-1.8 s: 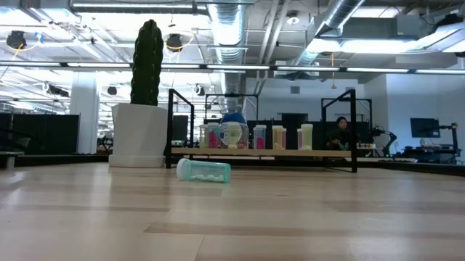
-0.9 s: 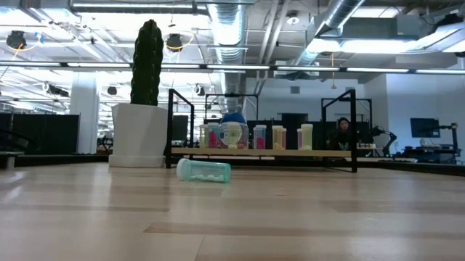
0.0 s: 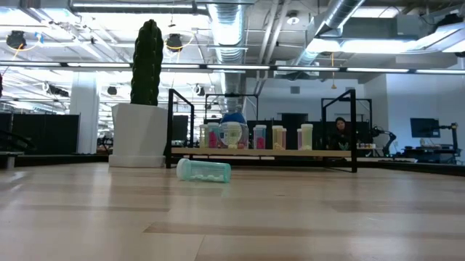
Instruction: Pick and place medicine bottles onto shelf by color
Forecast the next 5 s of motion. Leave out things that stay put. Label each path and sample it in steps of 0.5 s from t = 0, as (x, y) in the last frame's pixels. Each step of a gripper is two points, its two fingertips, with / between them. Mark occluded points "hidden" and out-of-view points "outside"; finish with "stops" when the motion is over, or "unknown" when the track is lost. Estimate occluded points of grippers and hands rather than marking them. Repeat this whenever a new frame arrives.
robot's right gripper: outside outside outside outside outside outside outside outside outside outside (299, 64)/(301, 68)

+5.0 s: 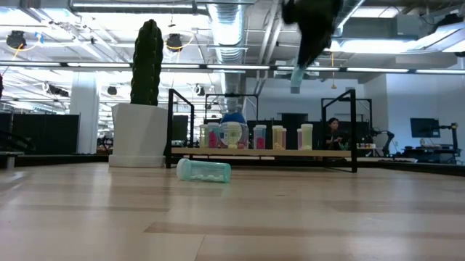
light blue pill bottle: (298, 74) (277, 133) (259, 137) (257, 137) (255, 136) stops
robot's left gripper: outside outside (234, 2)/outside (234, 3)/outside (233, 4)/outside (233, 4)/outside (229, 12)/outside (155, 37)/(168, 22) (30, 11)/outside outside outside
robot's right gripper: (299, 64)/(301, 68) (276, 126)/(281, 127) (257, 132)/(262, 133) (255, 133)/(261, 133) (259, 134)/(265, 135) (263, 135)/(269, 136) (279, 131)/(284, 132) (292, 78)/(296, 82) (300, 53)/(301, 59) (321, 41)/(316, 49) (318, 36)/(314, 45)

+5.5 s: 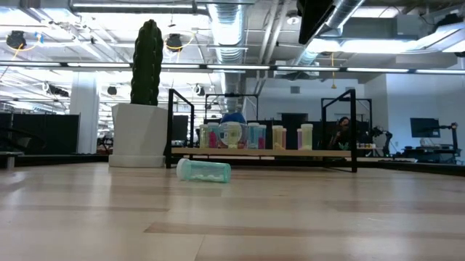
orange pill bottle: hidden hidden (22, 102) (175, 111) (190, 133) (186, 150) (198, 150) (209, 151) stops
robot's left gripper: outside outside outside/(24, 91) (163, 109)/(185, 101) (183, 128)/(200, 124) (180, 150)/(195, 150) (200, 144)/(218, 140) (210, 107)/(227, 101) (116, 19)/outside outside outside
robot's right gripper: (306, 35)/(304, 45) (335, 38)/(330, 46) (354, 9)/(349, 18) (378, 36)/(371, 42) (353, 47)/(350, 52) (340, 54)/(340, 58) (338, 53)/(338, 58) (333, 51)/(334, 56) (294, 44)/(296, 51) (225, 74)/(234, 88) (205, 100)/(211, 107)

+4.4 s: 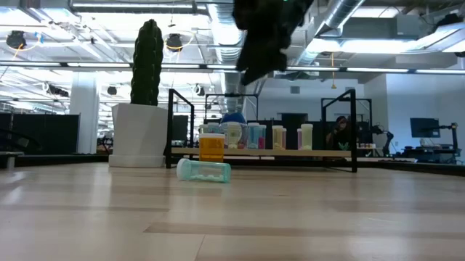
robot's right gripper: (239, 70)/(246, 83) (198, 89)/(208, 99) (205, 118)/(211, 121) (206, 118)/(211, 121) (203, 117)/(212, 122) (199, 114)/(210, 121) (202, 113)/(213, 124) (207, 116)/(215, 125) (209, 120)/(215, 124) (203, 126)/(210, 130) (205, 155)/(212, 154)

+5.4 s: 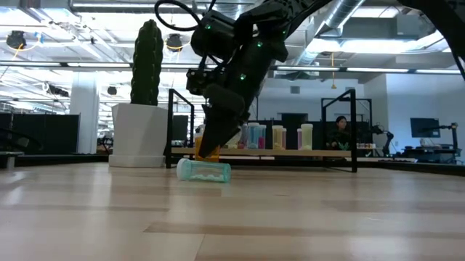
orange pill bottle: (207, 150) (206, 150) (217, 149) (252, 116) (266, 125) (276, 133) (273, 135) (272, 134) (276, 135) stops
robot's right gripper: (202, 155)/(209, 154) (193, 142)/(200, 143) (209, 145)/(213, 146) (249, 110)/(248, 112) (278, 106)/(280, 108) (267, 131)/(271, 131) (268, 133)/(273, 133) (265, 132)/(270, 133) (269, 135)/(274, 136) stops

